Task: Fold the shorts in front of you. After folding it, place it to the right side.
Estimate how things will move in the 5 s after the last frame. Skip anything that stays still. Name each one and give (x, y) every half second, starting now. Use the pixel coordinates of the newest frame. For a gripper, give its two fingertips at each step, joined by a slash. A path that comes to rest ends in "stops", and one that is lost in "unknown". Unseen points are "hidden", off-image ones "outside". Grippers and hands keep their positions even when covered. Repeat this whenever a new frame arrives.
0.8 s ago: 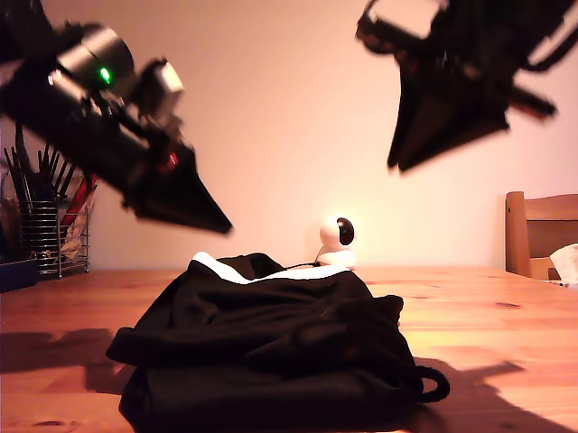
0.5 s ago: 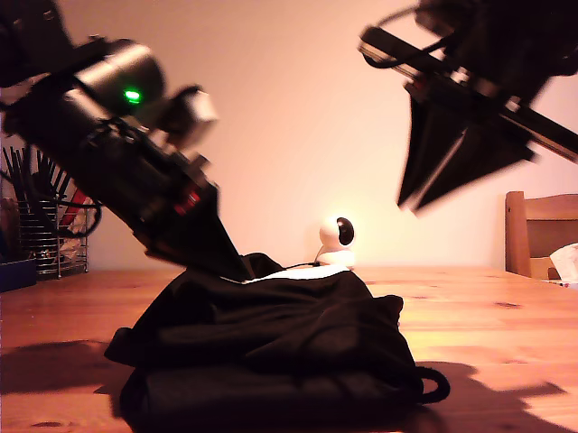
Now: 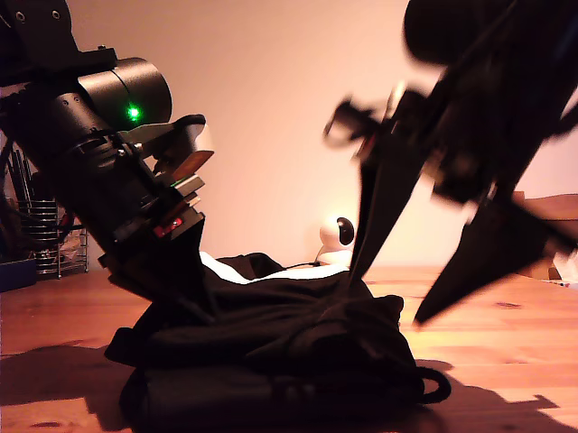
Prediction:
black shorts with white trim: (269, 349) (269, 349) (269, 349) (269, 349) (287, 354) (343, 346) (335, 319) (340, 284) (371, 298) (371, 304) (359, 310)
robot's left gripper: (218, 326)/(218, 326) (220, 329)/(220, 329) (231, 333)/(232, 333) (233, 330)/(233, 330) (243, 269)/(243, 269) (263, 254)/(263, 254) (297, 348)/(297, 348) (291, 377)/(291, 377) (340, 390)/(341, 389) (296, 265)/(296, 265) (241, 203)/(241, 202)
robot's right gripper: (348, 289)/(411, 322) (354, 313)/(416, 343) (340, 374)/(406, 409) (342, 385)/(366, 398) (390, 424)/(397, 427) (445, 286)/(453, 291) (413, 201)/(421, 208) (389, 139)/(393, 143) (370, 195)/(374, 198) (363, 203)/(367, 207) (346, 225)/(350, 228)

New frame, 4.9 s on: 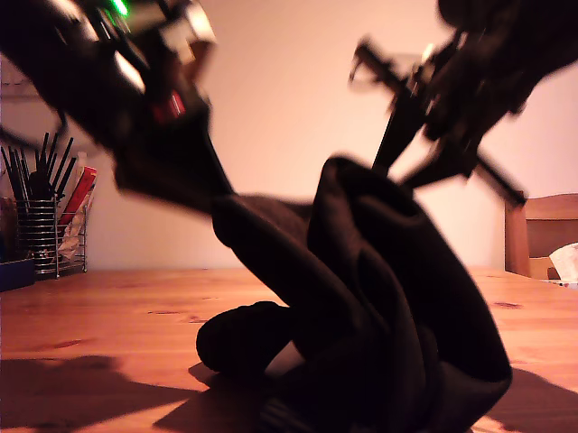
black shorts with white trim: (367, 307) (327, 323) (299, 327) (289, 324) (287, 324) (287, 324) (287, 332) (361, 336) (484, 327) (548, 320) (555, 315)
robot's left gripper: (245, 231)/(245, 231) (231, 179)/(232, 179) (220, 190)/(220, 190) (217, 192)/(217, 192) (217, 192)/(217, 192) (190, 216)/(190, 215) (172, 219)/(172, 219) (170, 220)/(170, 220) (160, 220)/(160, 220) (166, 210)/(166, 210) (192, 124)/(192, 124)
robot's right gripper: (354, 205)/(358, 208) (306, 273)/(310, 276) (257, 241)/(277, 259) (232, 205)/(258, 230) (214, 139)/(239, 166) (226, 193)/(228, 194) (246, 314)/(247, 314) (337, 334)/(338, 334) (476, 331)/(477, 331) (564, 332)/(565, 332) (480, 157)/(481, 158)

